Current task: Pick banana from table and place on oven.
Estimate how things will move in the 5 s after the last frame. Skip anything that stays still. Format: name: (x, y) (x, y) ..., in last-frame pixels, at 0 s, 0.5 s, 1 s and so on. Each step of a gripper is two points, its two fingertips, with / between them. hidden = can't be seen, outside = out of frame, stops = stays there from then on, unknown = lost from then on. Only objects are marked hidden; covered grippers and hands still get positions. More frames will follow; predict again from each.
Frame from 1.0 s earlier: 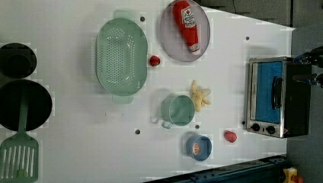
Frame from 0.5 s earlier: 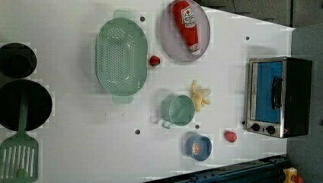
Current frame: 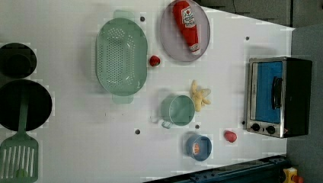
yellow peeled plush banana: (200, 96) (200, 96) (200, 96) (200, 96) (198, 94) (200, 88) stops
black robot gripper: outside (236, 93)/(250, 110) (213, 90)/(226, 106) (194, 95)/(208, 109) (193, 100)/(197, 109) (196, 98)/(200, 103) (231, 98)/(235, 103) (275, 101)/(278, 107) (303, 102)/(306, 108) (312, 105)/(314, 110) (313, 107)/(317, 111)

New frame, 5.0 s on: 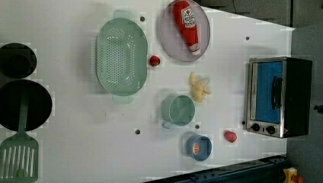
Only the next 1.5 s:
black robot gripper: (313, 108)/(317, 111) (315, 96)/(320, 97) (318, 94)/(321, 95) outside

